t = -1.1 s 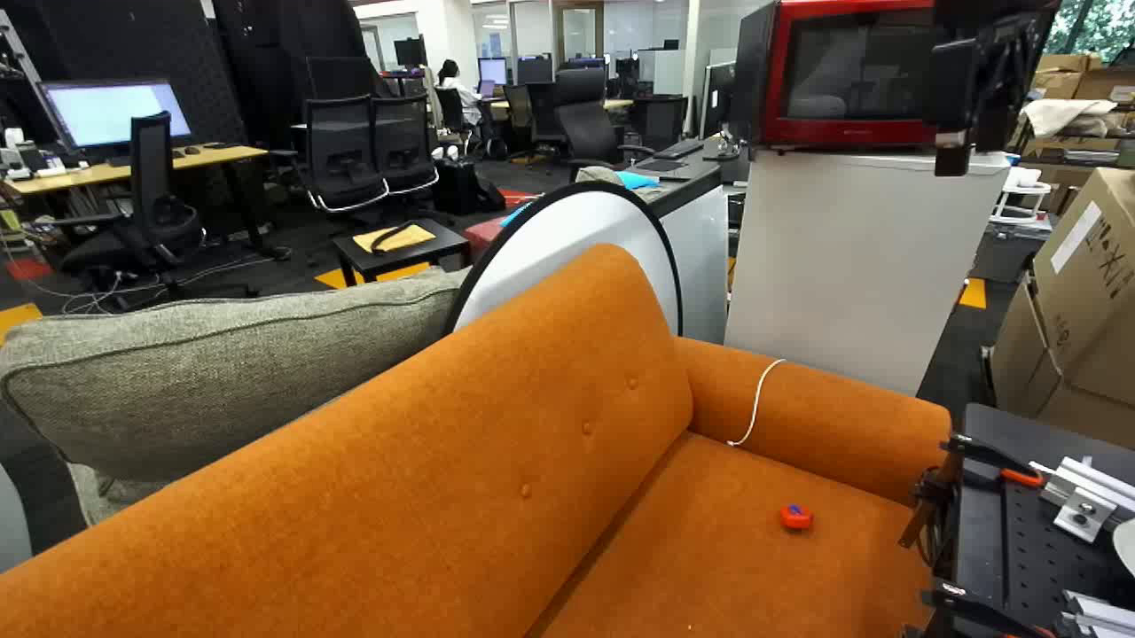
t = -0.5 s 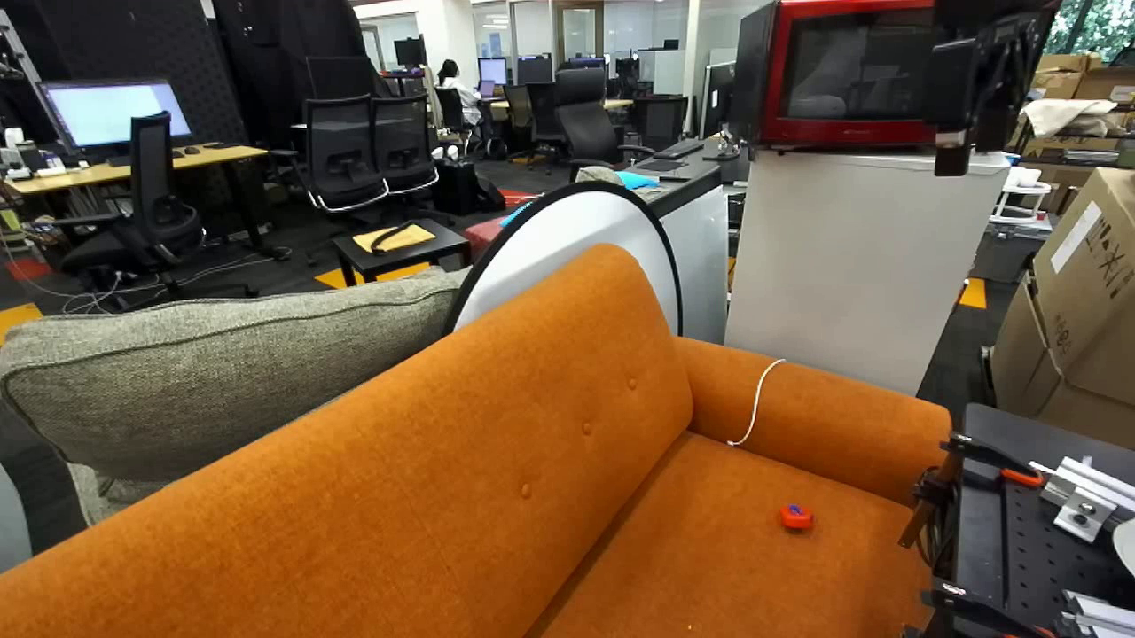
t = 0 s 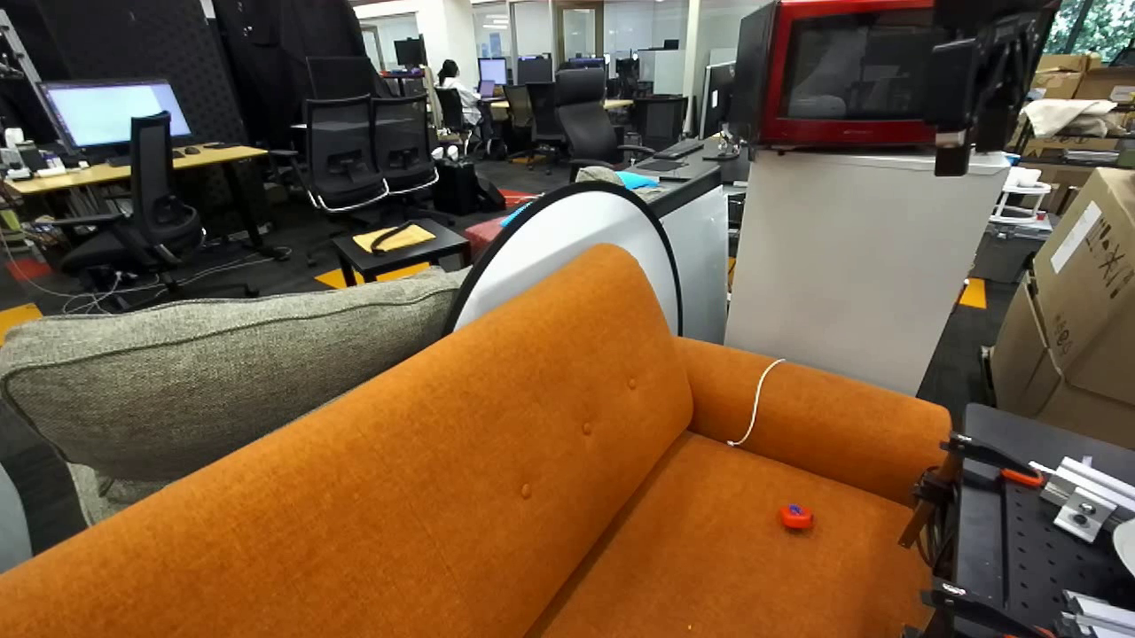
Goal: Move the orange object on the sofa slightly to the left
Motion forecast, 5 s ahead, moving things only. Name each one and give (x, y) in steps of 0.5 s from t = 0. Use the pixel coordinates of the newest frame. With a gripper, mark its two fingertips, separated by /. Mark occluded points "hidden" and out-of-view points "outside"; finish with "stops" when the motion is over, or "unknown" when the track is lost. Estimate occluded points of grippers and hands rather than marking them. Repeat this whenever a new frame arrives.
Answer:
gripper: (991, 150)/(954, 172) (989, 159)/(951, 182) (910, 234)/(866, 259) (875, 269)/(825, 295) (875, 276)/(824, 300) (825, 349)/(767, 357) (821, 386)/(763, 395) (821, 386)/(763, 394) (794, 422)/(738, 420) (794, 454)/(742, 450) (791, 453)/(740, 448)

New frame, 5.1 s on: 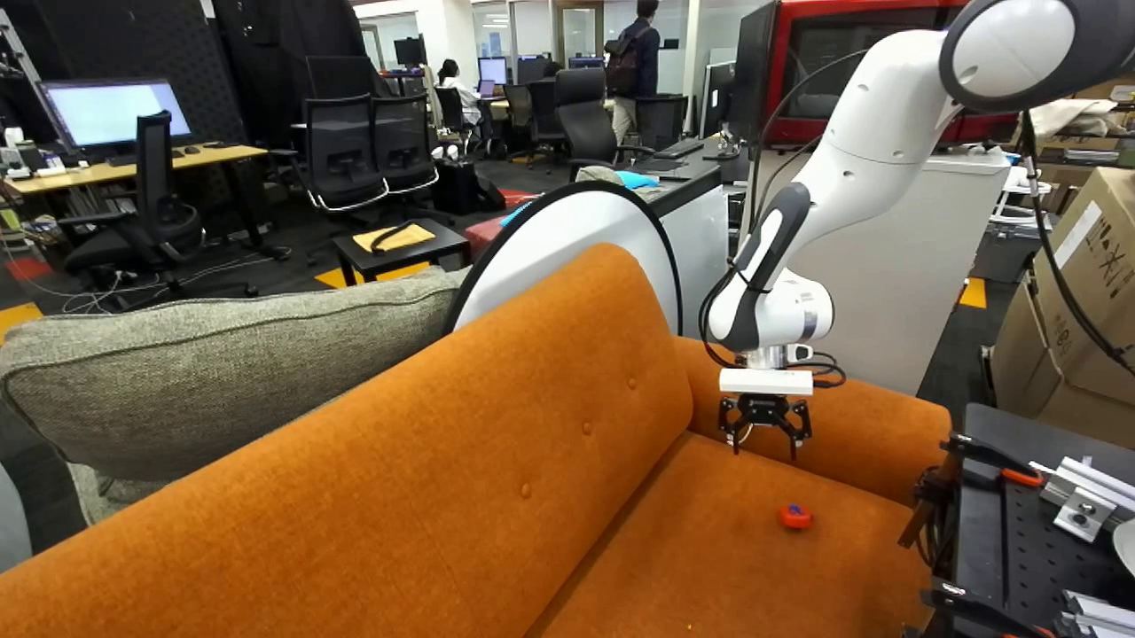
small round orange object: (796, 517) (796, 517) (796, 517) (796, 517) (796, 517) (796, 517) (798, 518) (799, 518) (767, 499) (714, 487) (705, 549)
gripper: (793, 457)/(741, 452) (802, 492)/(755, 484) (801, 512)/(757, 503) (818, 516)/(774, 509) (821, 521)/(777, 515) (815, 520)/(772, 513) (826, 524)/(785, 518) (820, 523)/(790, 519) (786, 500)/(756, 495) (733, 487)/(701, 487) (720, 542)/(687, 552)

